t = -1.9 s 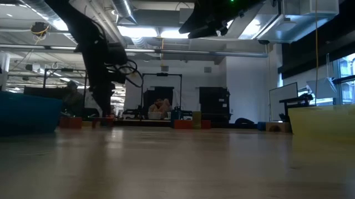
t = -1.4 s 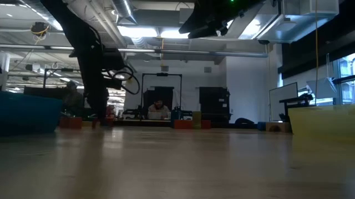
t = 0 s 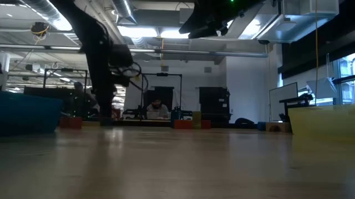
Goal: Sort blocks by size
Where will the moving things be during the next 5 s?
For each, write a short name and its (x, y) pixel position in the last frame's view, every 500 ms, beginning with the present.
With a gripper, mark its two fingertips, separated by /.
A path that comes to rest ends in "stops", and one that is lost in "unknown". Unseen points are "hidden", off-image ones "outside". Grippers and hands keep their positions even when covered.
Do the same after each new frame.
red arch block: (109, 115) (105, 86) (75, 78) (45, 89) hidden hidden hidden hidden hidden hidden hidden
robot's left gripper: (108, 116)/(109, 117) (103, 92)/(104, 91) (75, 84)/(72, 83) (44, 84)/(37, 81) (15, 103)/(7, 103) (22, 104)/(10, 102) (69, 76)/(63, 75) (90, 77)/(88, 78) (126, 62)/(125, 62) (127, 53)/(127, 53) (129, 53)/(130, 53)
robot's right gripper: (180, 33)/(188, 38) (180, 33)/(188, 38) (180, 33)/(188, 38) (180, 33)/(188, 38) (180, 33)/(188, 38) (180, 33)/(188, 38) (180, 33)/(188, 38) (180, 33)/(188, 38) (180, 33)/(188, 38) (187, 44)/(197, 47) (217, 72)/(228, 72)

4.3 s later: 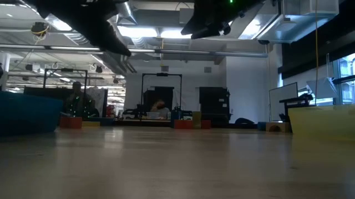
robot's left gripper: (130, 55)/(130, 55) (129, 49)/(131, 48) (128, 55)/(130, 55) (127, 57)/(129, 57) (126, 59)/(128, 59) stops
robot's right gripper: (182, 35)/(191, 39) (203, 66)/(214, 67) (233, 84)/(245, 84) (248, 107)/(262, 104) (255, 120)/(273, 115) (259, 127)/(277, 121) (258, 131)/(276, 125) (257, 131)/(274, 125) (256, 131)/(273, 126) (257, 131)/(273, 126) (259, 131)/(274, 126)

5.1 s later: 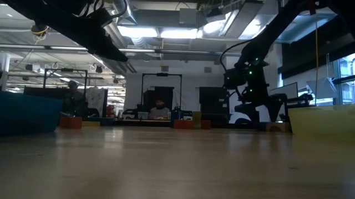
blue block: (266, 126) (255, 109) (279, 99) (303, 89) hidden hidden hidden hidden hidden hidden hidden
robot's right gripper: (259, 130)/(274, 125) (248, 109)/(263, 108) (256, 96)/(270, 99) (283, 82)/(297, 90) outside outside outside outside outside (326, 59)/(320, 69) (275, 77)/(281, 77)

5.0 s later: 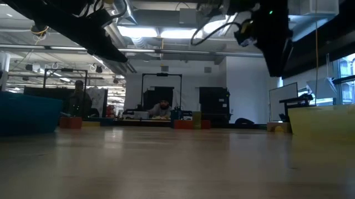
natural wood arch block: (279, 127) (279, 127) (279, 127) (279, 127) (279, 127) (275, 128) (261, 124) (230, 109) (194, 75) (179, 59) (167, 52)
robot's left gripper: (125, 61)/(126, 61) (125, 61)/(126, 61) (125, 62)/(126, 62) (125, 61)/(126, 61) (125, 61)/(126, 61) (125, 61)/(126, 61) (125, 61)/(126, 61) (128, 58)/(128, 57) (131, 50)/(128, 46) (138, 56)/(132, 52) (147, 46)/(139, 39)
robot's right gripper: (275, 77)/(281, 77) (259, 85)/(267, 79) (273, 103)/(282, 94) (272, 123)/(286, 117) (276, 130)/(286, 126) (275, 131)/(280, 129) (263, 127)/(267, 126) (231, 114)/(235, 115) (192, 75)/(195, 79) (176, 57)/(179, 61) (165, 55)/(168, 60)

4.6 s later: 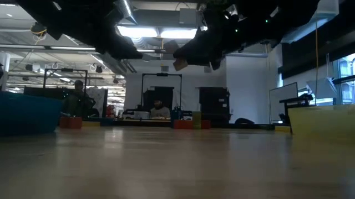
natural wood arch block: (176, 55) (164, 52) (153, 48) (150, 46) (150, 45) (148, 45) (143, 45) (139, 46) (104, 50) (40, 59) (33, 80)
robot's left gripper: (141, 56)/(135, 51) (147, 46)/(138, 39) (150, 50)/(144, 44) (150, 45)/(143, 38) (152, 39)/(145, 32) (157, 39)/(151, 32) (156, 38)/(152, 33) (149, 41)/(144, 36) (121, 45)/(115, 38) (50, 58)/(41, 48) (46, 83)/(42, 81)
robot's right gripper: (174, 58)/(177, 63) (163, 53)/(165, 59) (149, 52)/(153, 57) (147, 50)/(152, 55) (147, 49)/(151, 54) (147, 48)/(151, 53) (146, 47)/(151, 54) (159, 40)/(165, 52) (173, 27)/(176, 37) stops

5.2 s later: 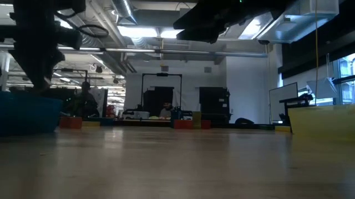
yellow block: (196, 120) (196, 120) (196, 120) (196, 120) (196, 120) (196, 120) (196, 120) (201, 120) (206, 120) stops
robot's left gripper: (47, 89)/(42, 88) (45, 95)/(37, 96) (62, 82)/(53, 81) (110, 45)/(104, 40) (125, 53)/(121, 50) (124, 57)/(122, 54) (123, 59)/(121, 57) stops
robot's right gripper: (174, 28)/(177, 39) (174, 29)/(177, 39) (175, 35)/(180, 43) (176, 67)/(184, 68) (181, 94)/(190, 92) (187, 103)/(191, 103) (184, 111)/(184, 111) (188, 118)/(188, 118) (187, 122)/(187, 122) (185, 120)/(185, 120) (177, 109)/(178, 109)

